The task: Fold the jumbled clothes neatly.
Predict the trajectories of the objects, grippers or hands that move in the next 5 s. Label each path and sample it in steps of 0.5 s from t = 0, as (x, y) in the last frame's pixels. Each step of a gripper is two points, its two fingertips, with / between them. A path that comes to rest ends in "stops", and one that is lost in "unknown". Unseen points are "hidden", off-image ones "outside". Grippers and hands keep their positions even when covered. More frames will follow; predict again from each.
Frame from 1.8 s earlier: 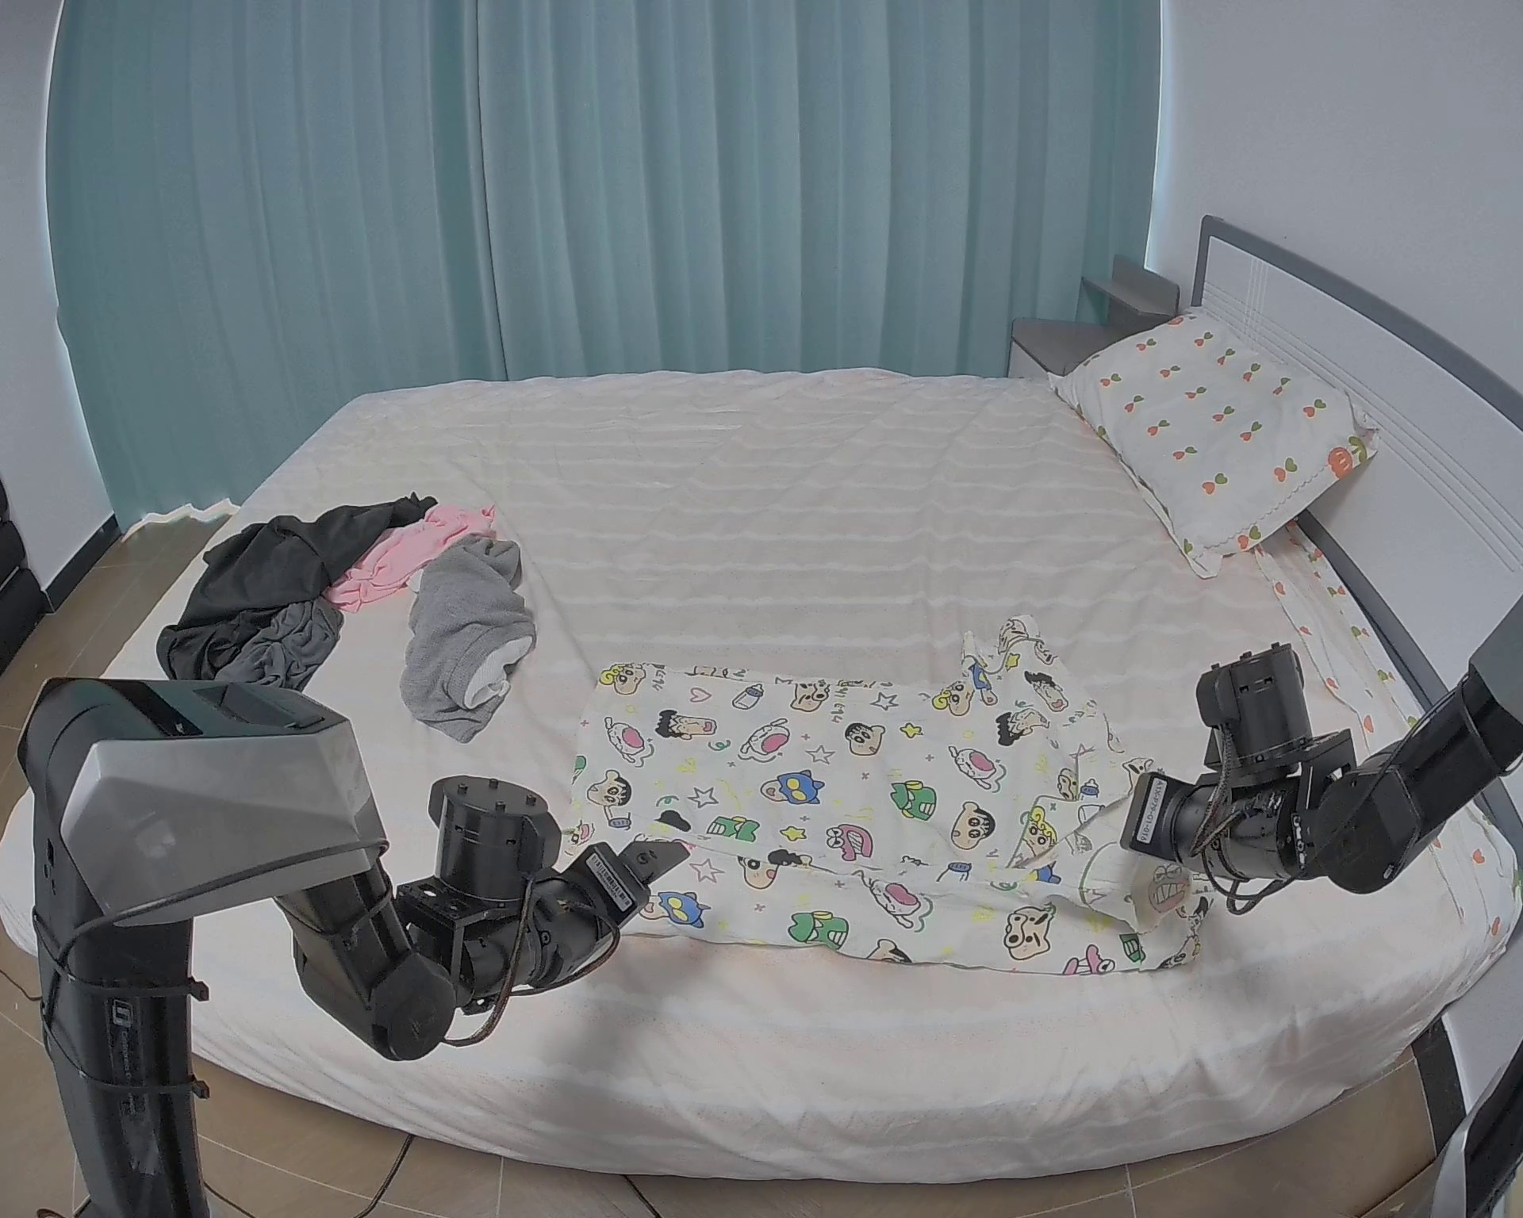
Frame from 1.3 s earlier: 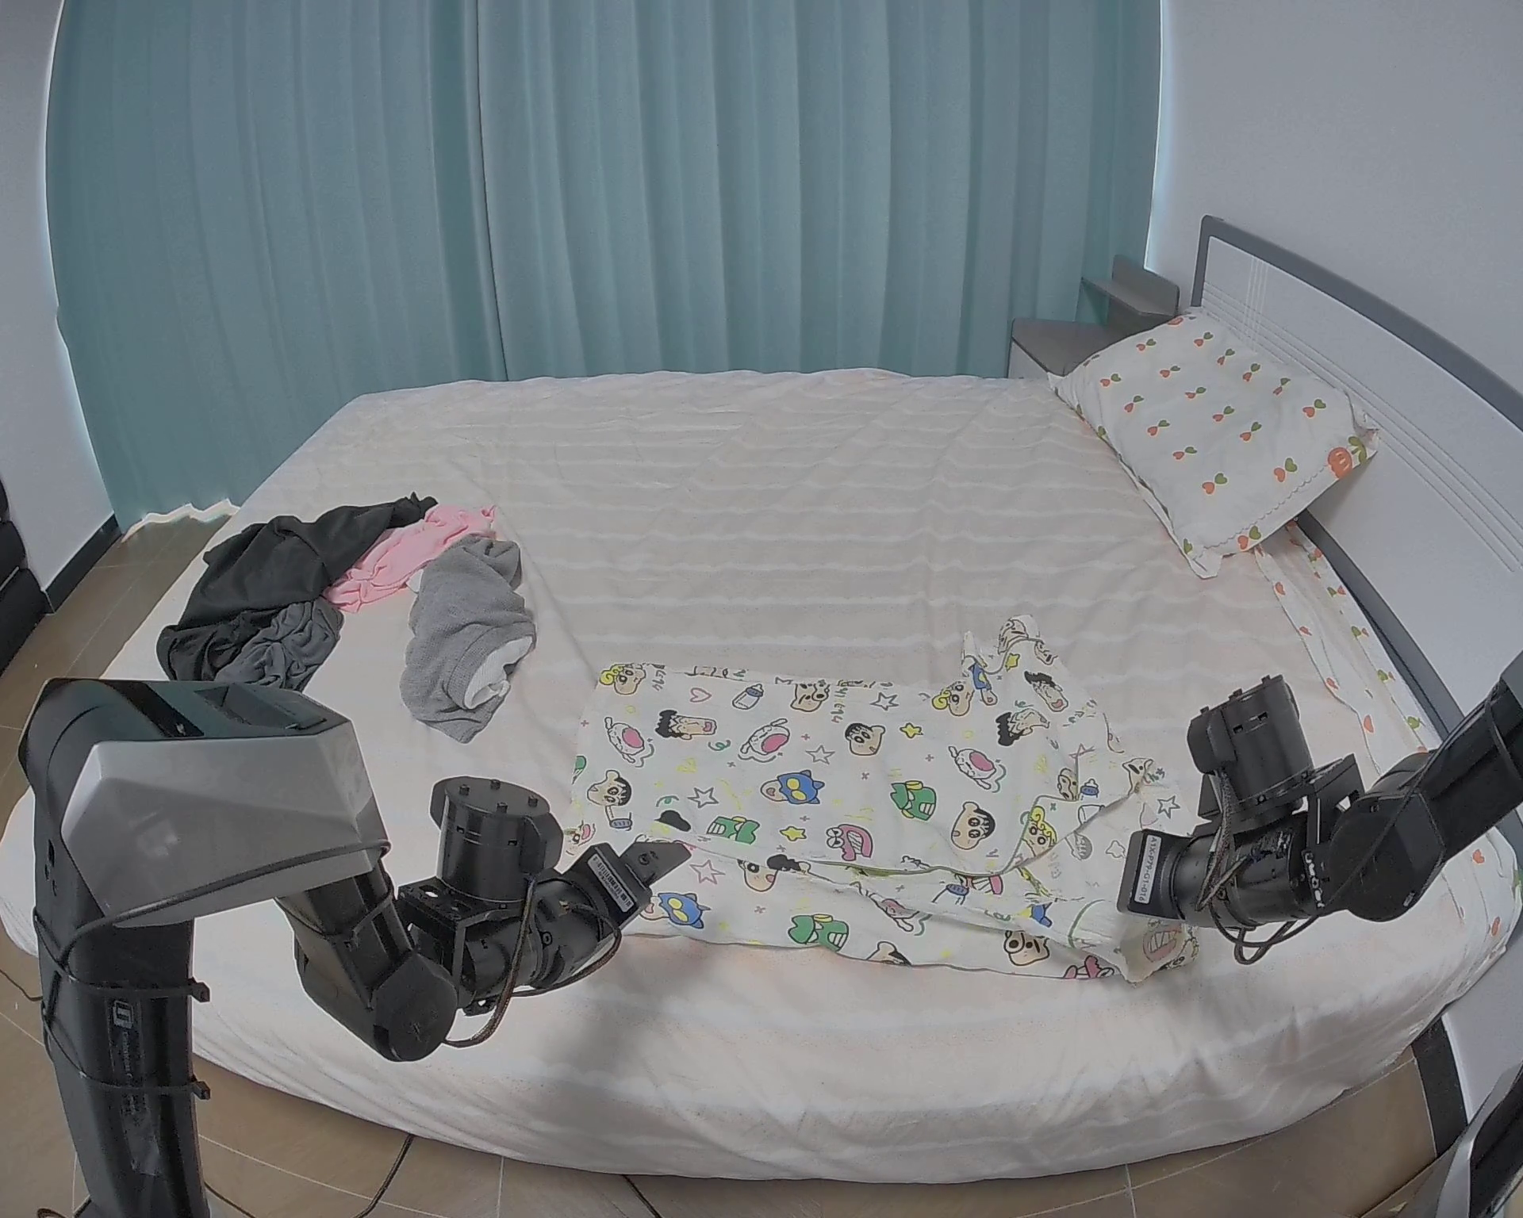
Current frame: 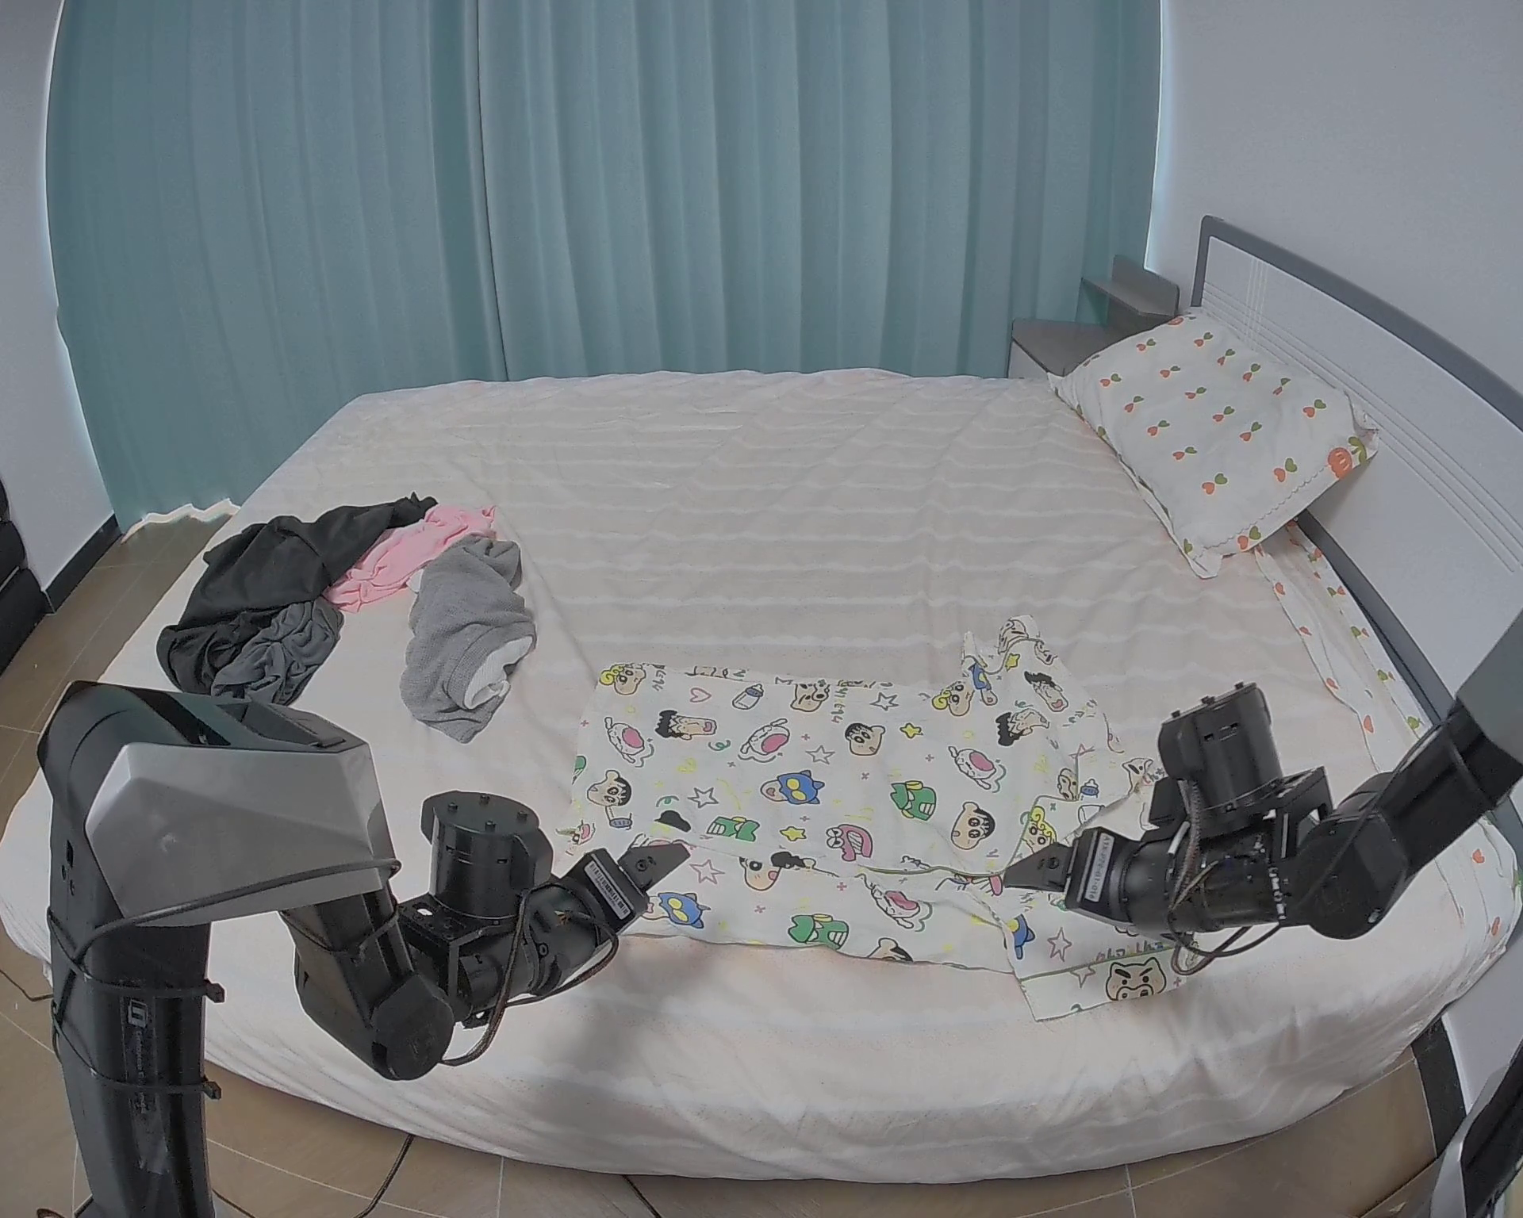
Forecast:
white cartoon-print shirt: (878, 823) (878, 823) (878, 823) (876, 821) (876, 821) (876, 821) (876, 827) (876, 856) (885, 913) stops
robot's left gripper: (607, 919)/(679, 854) (607, 919)/(677, 851) (608, 918)/(678, 851) (608, 918)/(679, 851) (610, 920)/(681, 854) (613, 915)/(684, 849) (609, 907)/(678, 838) (611, 915)/(682, 848) (617, 917)/(689, 851) (609, 892)/(680, 826) (576, 799)/(664, 756)
robot's right gripper: (997, 882)/(1095, 916) (895, 904)/(997, 930) (880, 893)/(981, 916) (893, 850)/(992, 870) (889, 812)/(987, 841) (995, 782)/(1082, 835) (1078, 781)/(1147, 836) (1078, 789)/(1147, 843) (1073, 800)/(1142, 853) stops

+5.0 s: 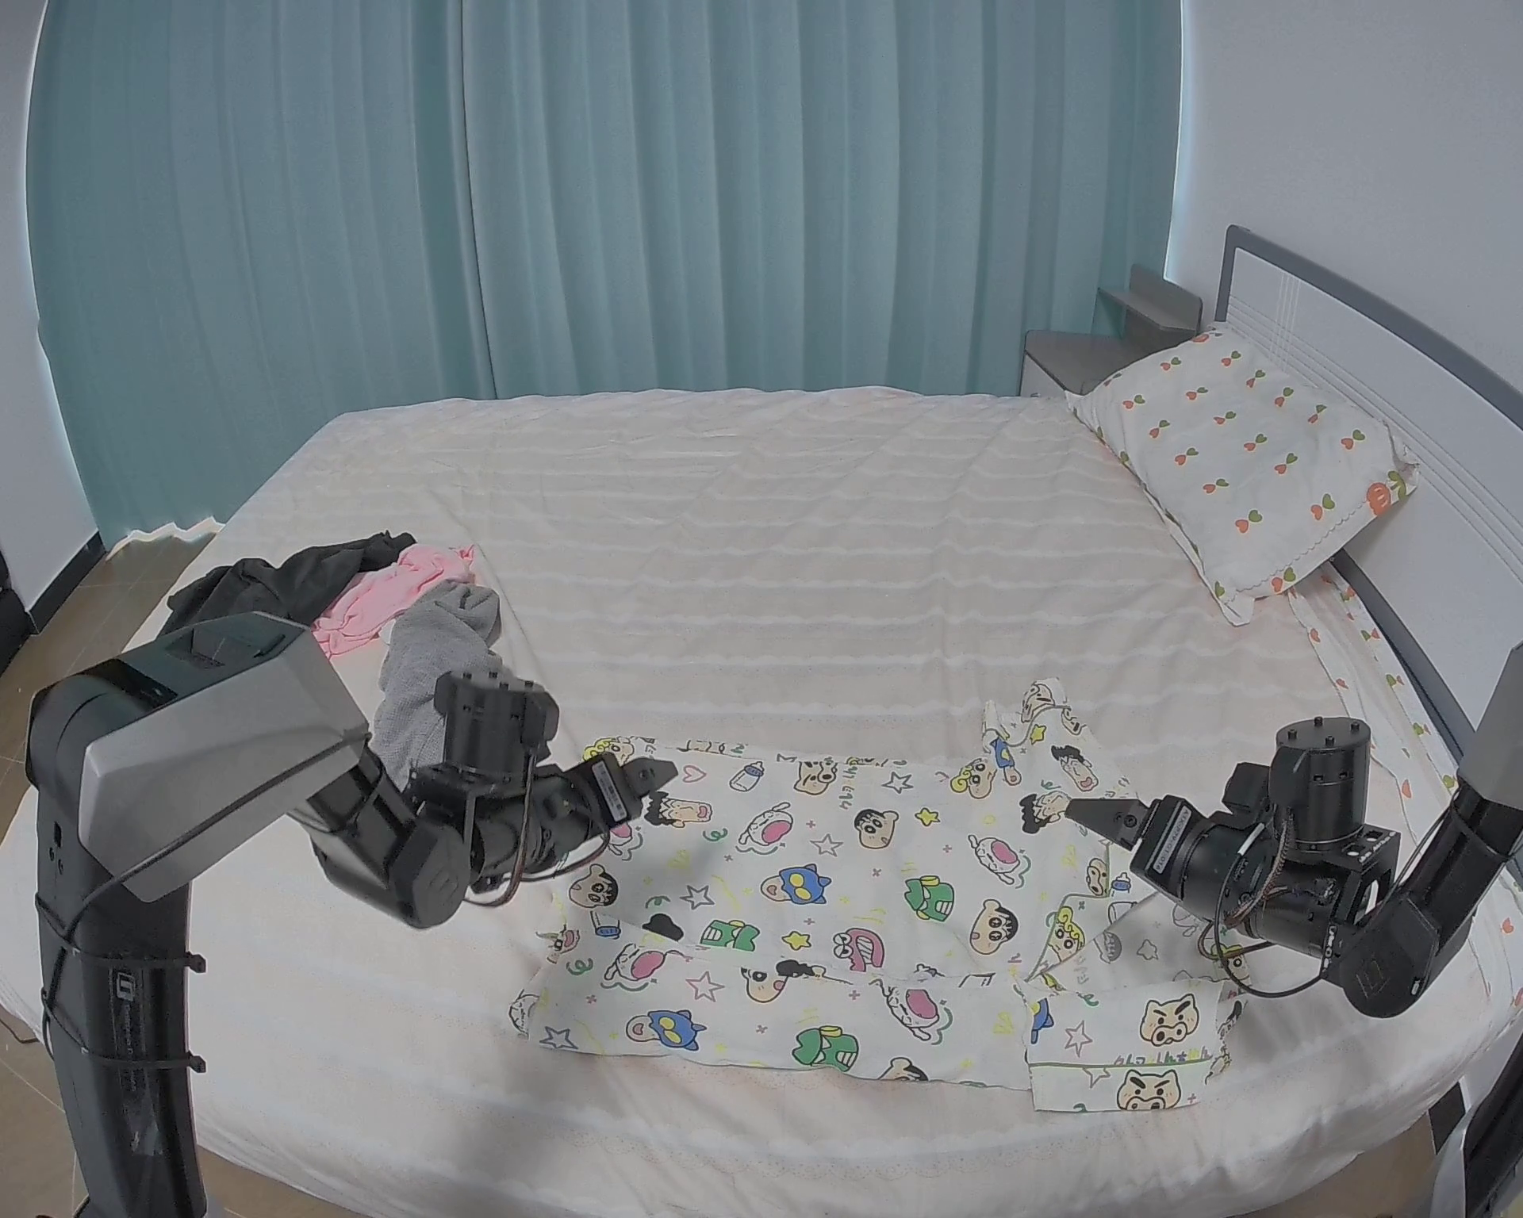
robot's left gripper: (576, 799)/(664, 756) (548, 749)/(632, 717) (555, 777)/(637, 749) (590, 781)/(633, 767) (590, 739)/(594, 737) (564, 730)/(568, 729) (552, 743)/(556, 741) (549, 757)/(553, 756) (546, 758)/(549, 756) (544, 734)/(548, 732) (533, 745)/(537, 744)
robot's right gripper: (1073, 808)/(1143, 860) (1074, 815)/(1145, 866) (1073, 822)/(1144, 872) (1072, 830)/(1144, 879) (1084, 779)/(1158, 826) (1097, 733)/(1169, 775) (1084, 744)/(1150, 778) (1033, 748)/(1096, 779) (1071, 752)/(1074, 754) (1094, 730)/(1097, 732) (1098, 733)/(1101, 735)

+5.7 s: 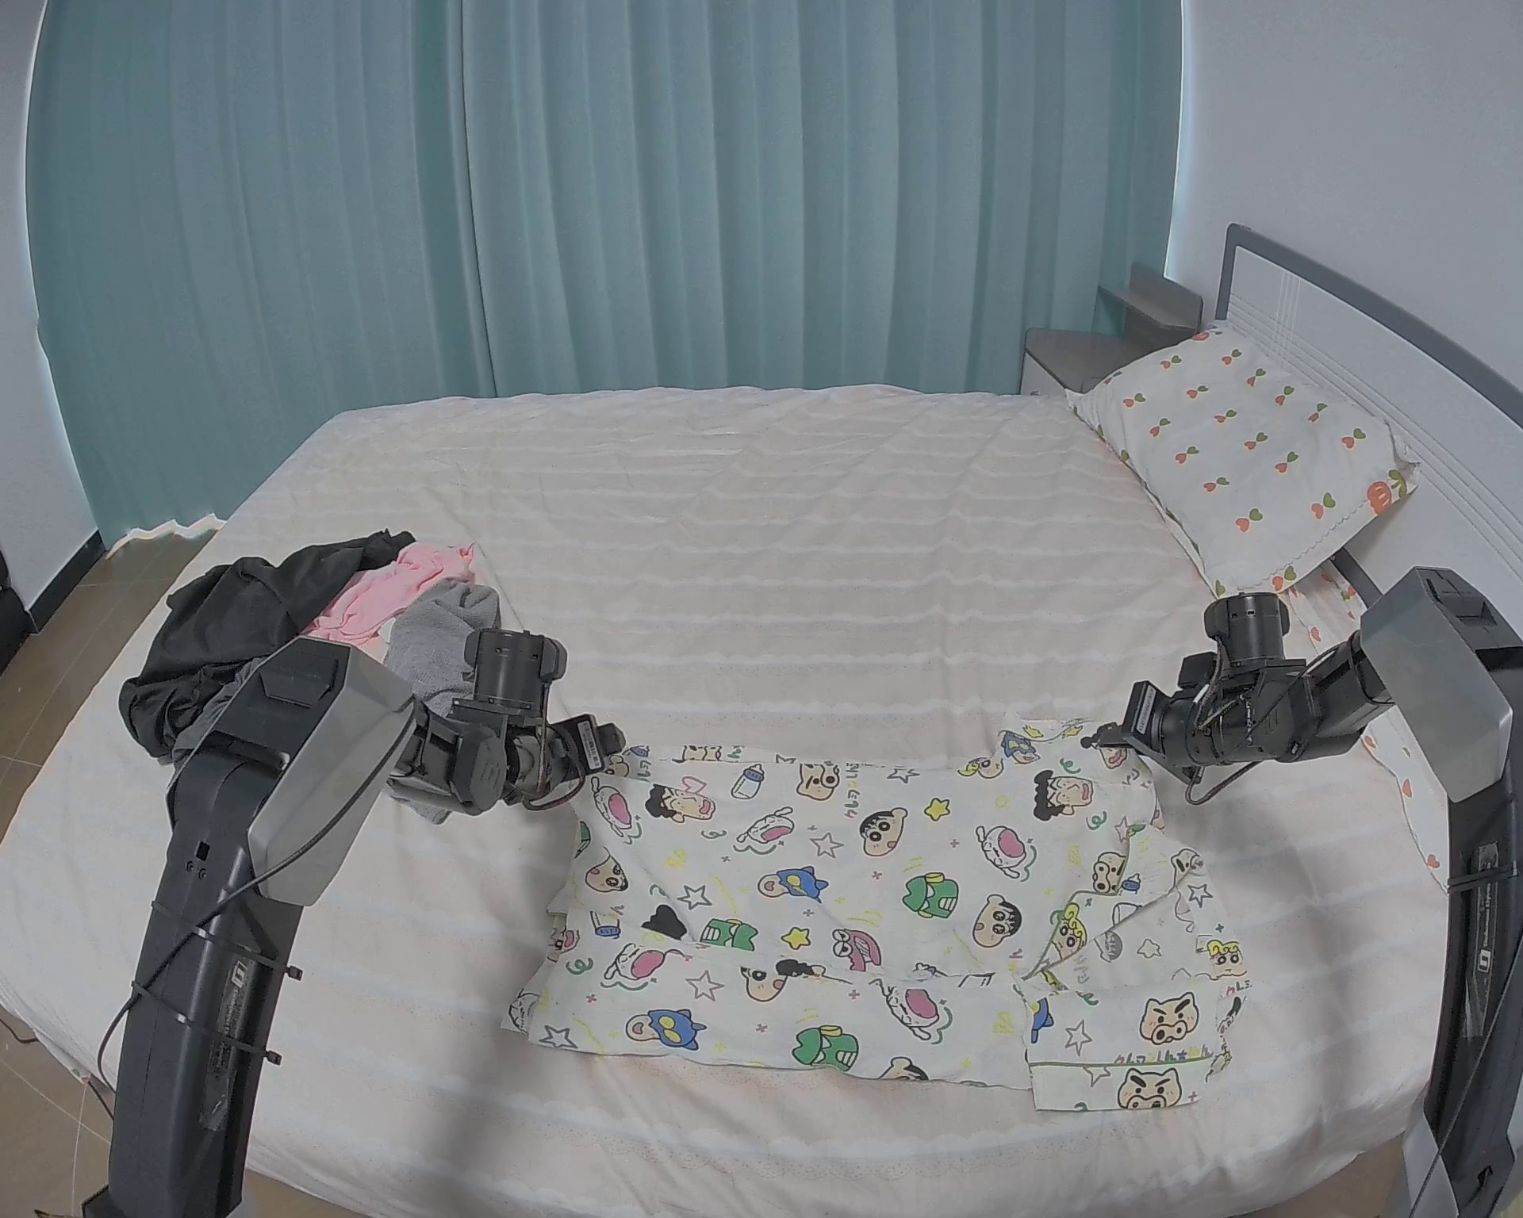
white cartoon-print shirt: (890, 913) (890, 915) (890, 916) (890, 910) (888, 901) (889, 907) (891, 924) (892, 944) (892, 961) stops
robot's left gripper: (530, 773)/(616, 749) (573, 780)/(657, 754) (618, 806)/(624, 805) (609, 743)/(614, 741) (599, 705)/(604, 703) (598, 724)/(604, 722) (601, 760)/(607, 758) (604, 808)/(610, 806) (603, 834)/(609, 832) (561, 859)/(643, 839) (512, 863)/(605, 834)
robot's right gripper: (1105, 741)/(1108, 743) (1105, 733)/(1108, 735) (1106, 735)/(1109, 737) (1113, 727)/(1116, 729) (1120, 727)/(1122, 729) (1129, 740)/(1132, 742) (1143, 805)/(1145, 806) (1147, 895)/(1150, 895) (1148, 947)/(1151, 946) (1124, 966)/(1174, 959) (1150, 939)/(1218, 933)

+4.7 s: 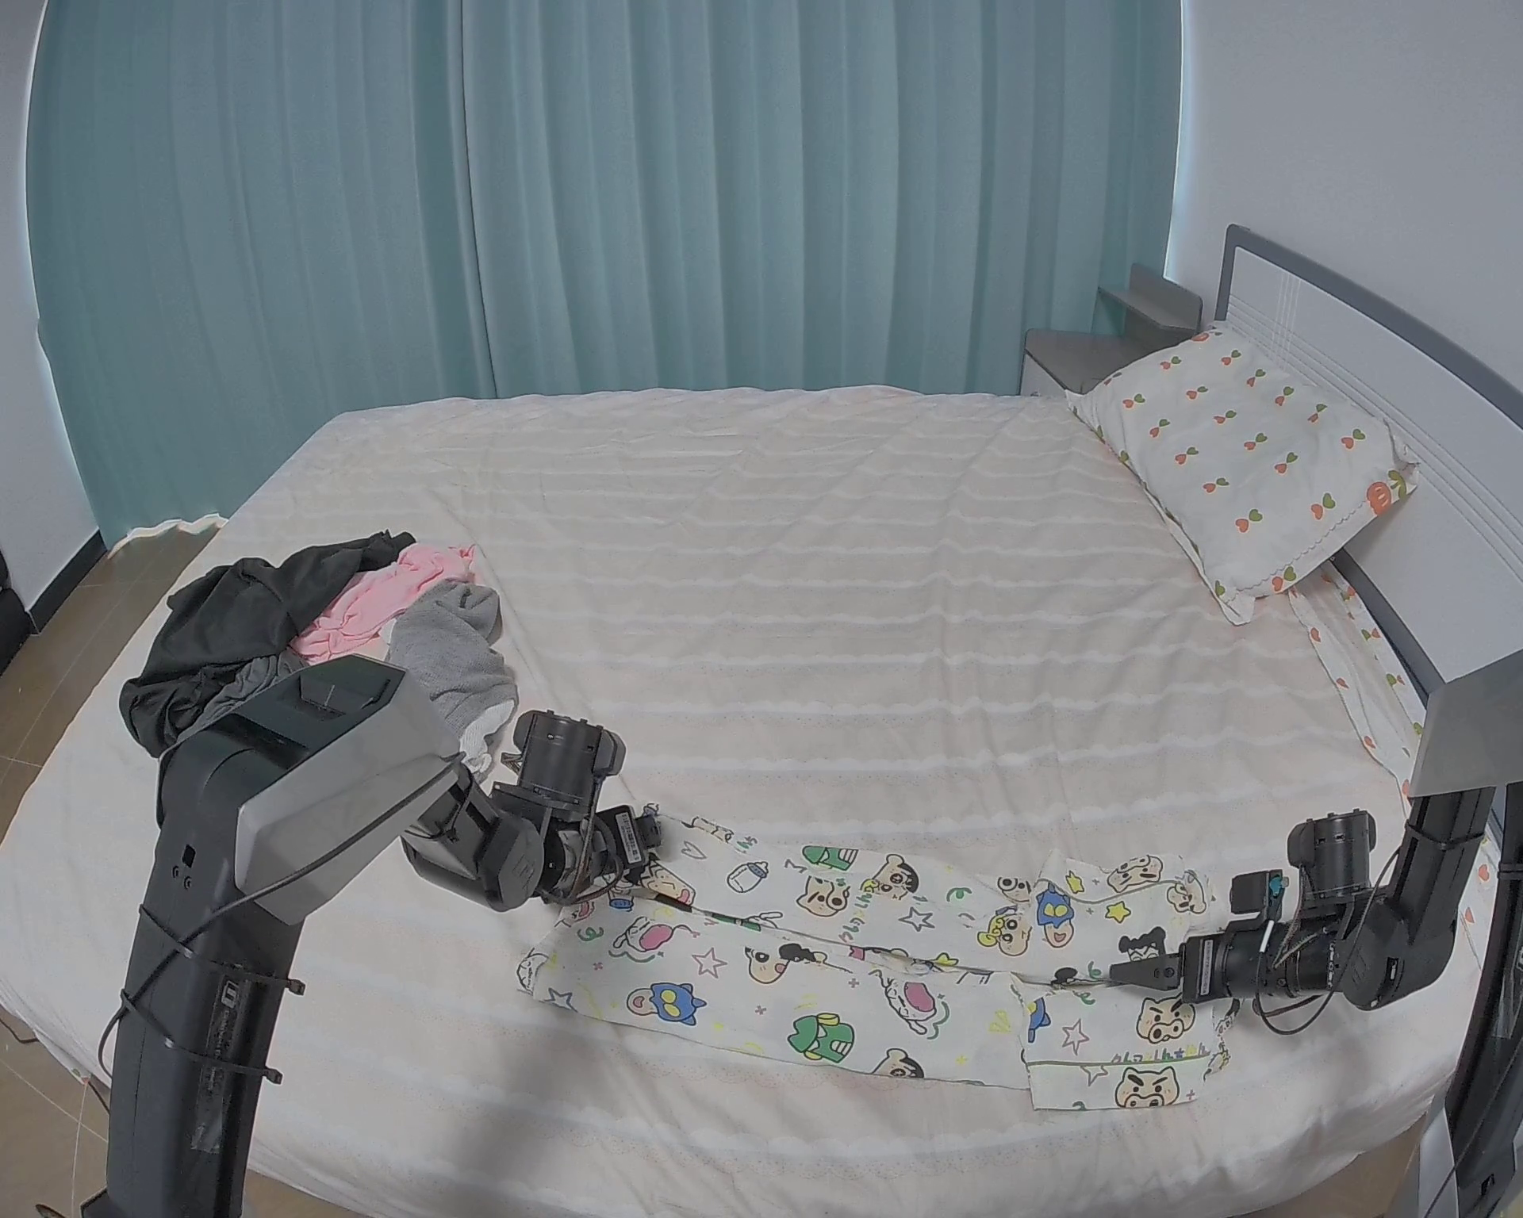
robot's left gripper: (549, 860)/(643, 834) (482, 857)/(573, 824) (499, 910)/(570, 837) (536, 903)/(589, 826) (537, 934)/(593, 860) (538, 936)/(593, 862) (537, 935)/(593, 861) (537, 938)/(594, 865) (539, 939)/(596, 867) (543, 889)/(611, 823) (531, 788)/(622, 751)
robot's right gripper: (1118, 965)/(1186, 956) (1172, 911)/(1238, 914) (1159, 821)/(1217, 842) (1068, 867)/(1127, 889) (1089, 897)/(1146, 924) (1099, 869)/(1157, 897) (1017, 842)/(1081, 862) (998, 866)/(1064, 887) (1060, 858)/(1123, 884) (1088, 893)/(1149, 918) (1092, 893)/(1152, 919)

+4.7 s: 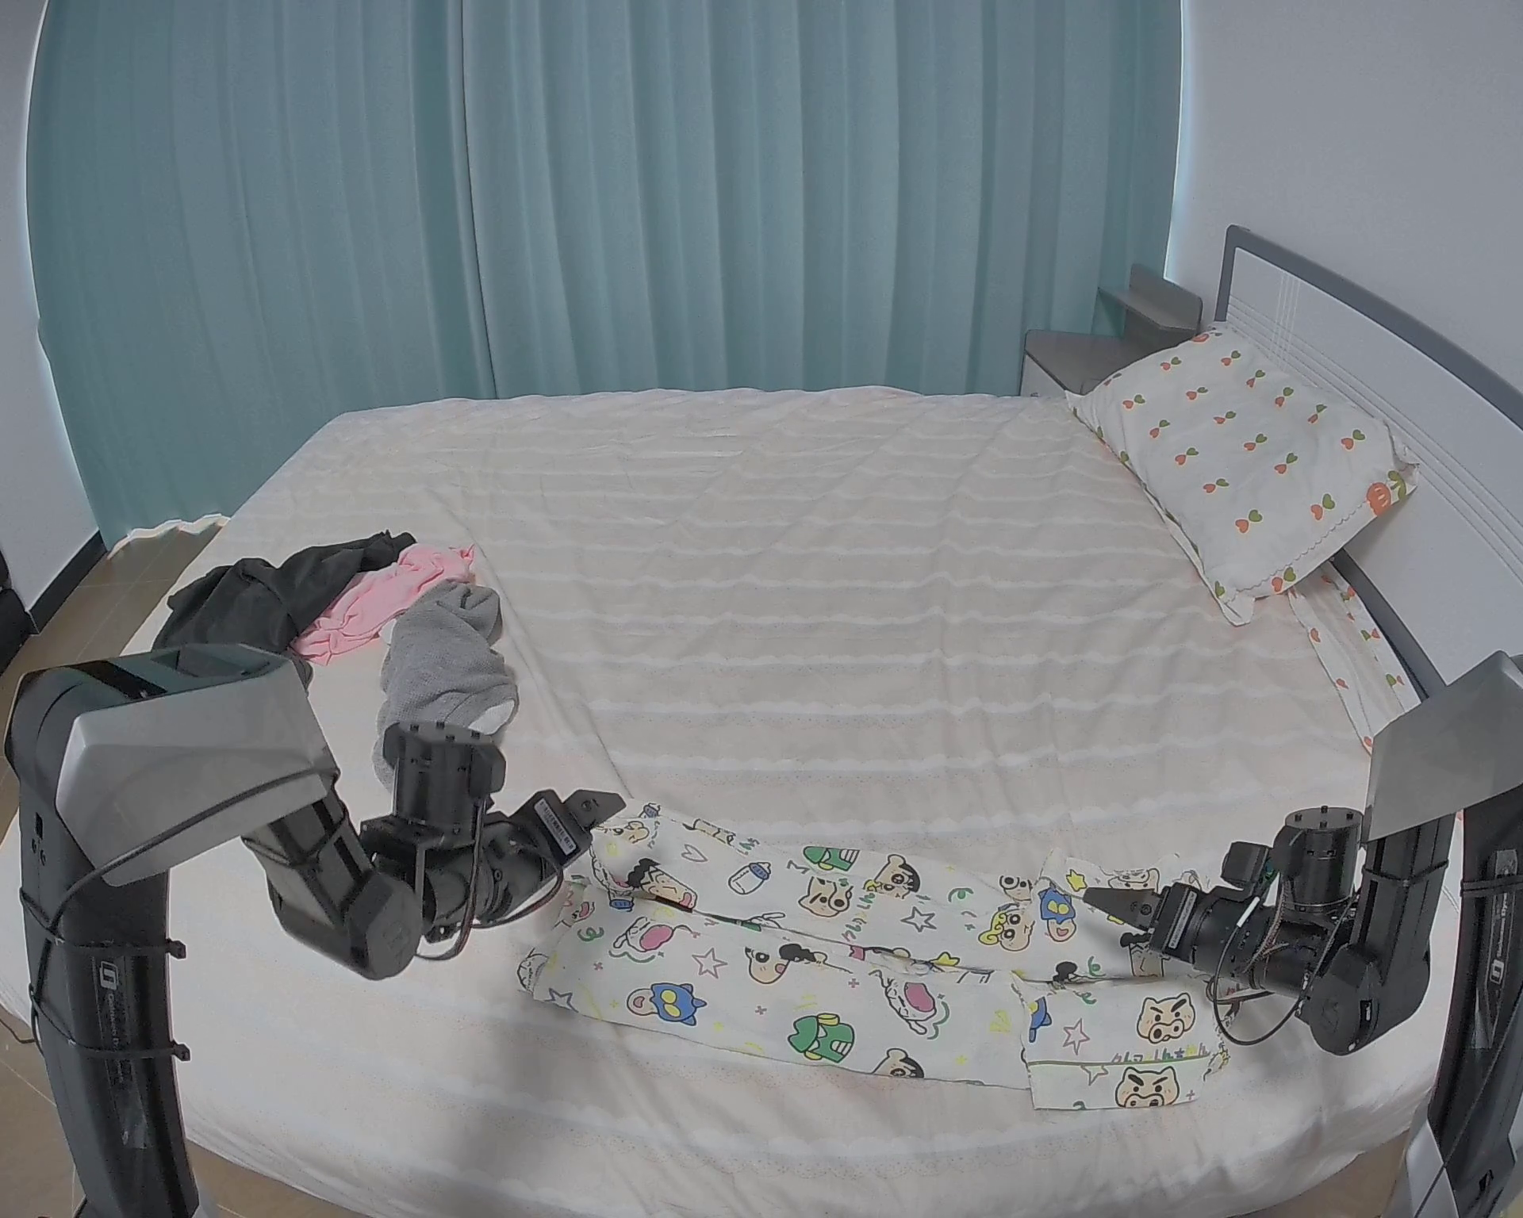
robot's left gripper: (540, 859)/(618, 799) (534, 792)/(626, 764) (530, 844)/(628, 840) (472, 885)/(571, 909) (430, 860)/(529, 878) (454, 772)/(553, 754) (557, 808)/(654, 792) (567, 815)/(663, 798) (579, 830)/(661, 811) (605, 809)/(609, 808) (626, 744)/(630, 743)

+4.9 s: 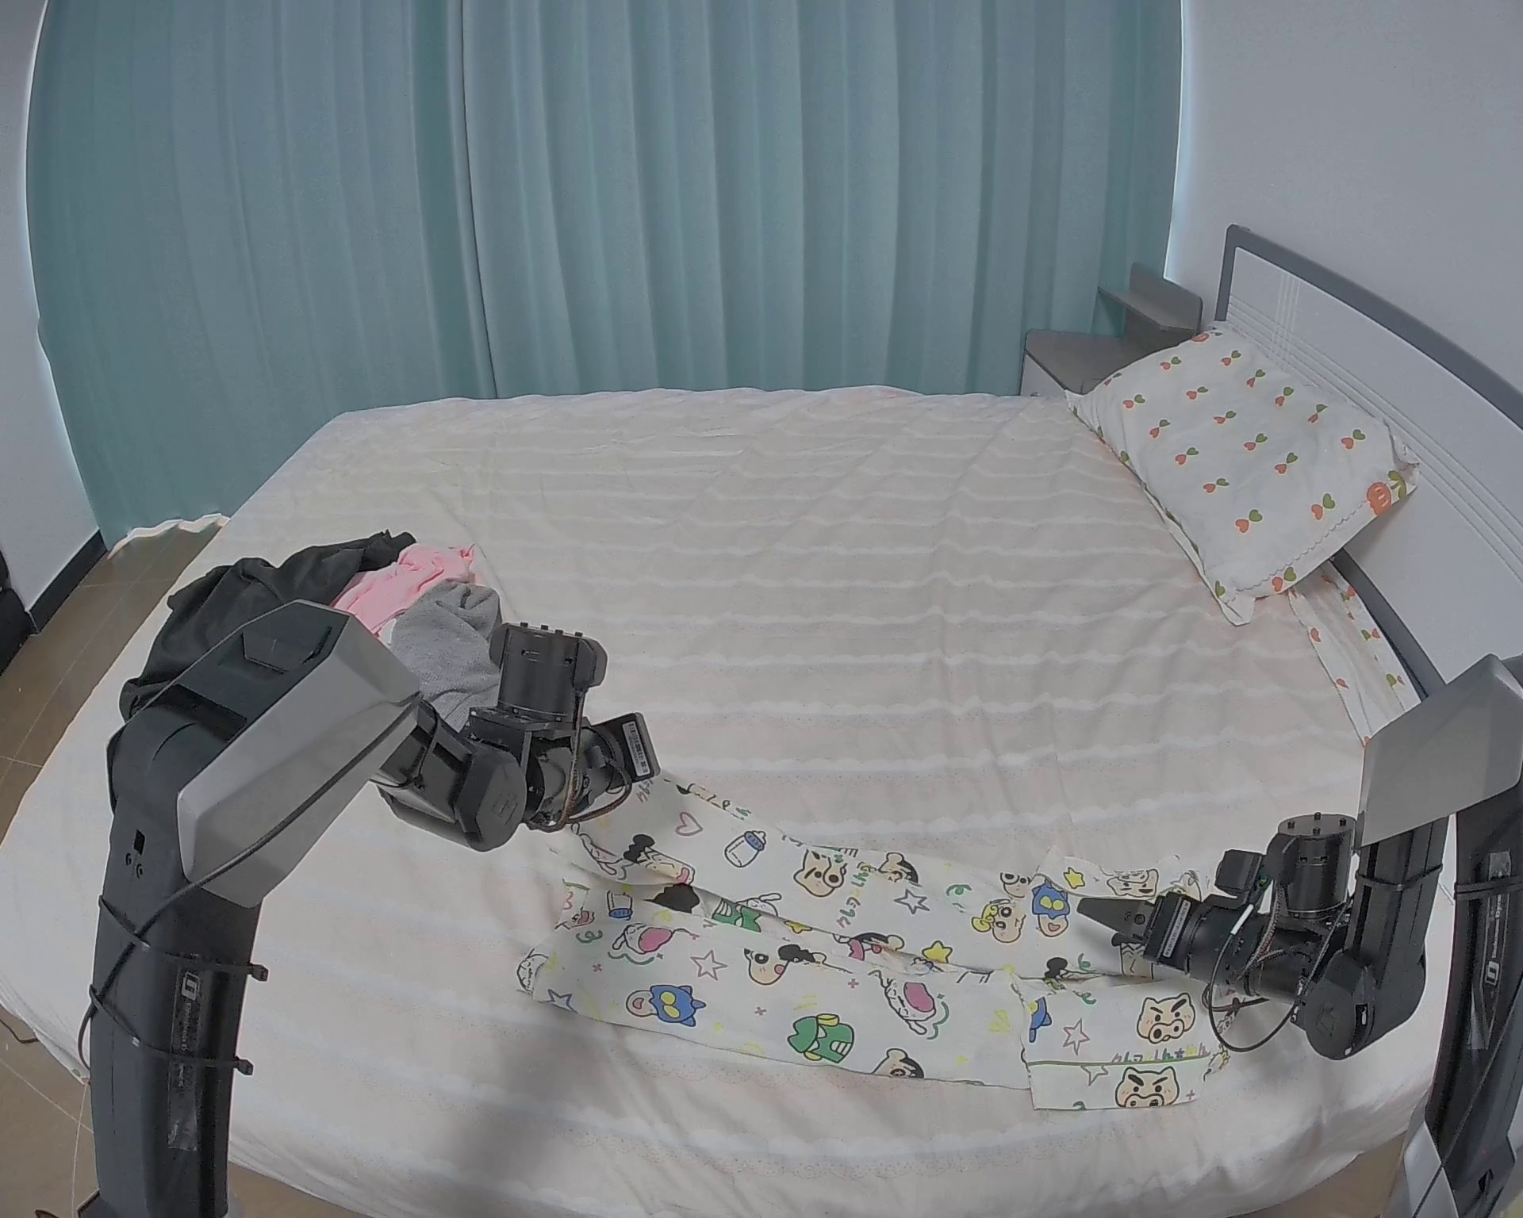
robot's left gripper: (624, 753)/(628, 752) (636, 688)/(640, 686) (640, 663)/(644, 662) (628, 699)/(633, 699) (599, 763)/(604, 763) (573, 849)/(578, 849) (564, 878)/(569, 879) (504, 875)/(605, 895) (478, 859)/(582, 867) (547, 868)/(646, 868) (552, 881)/(650, 887)

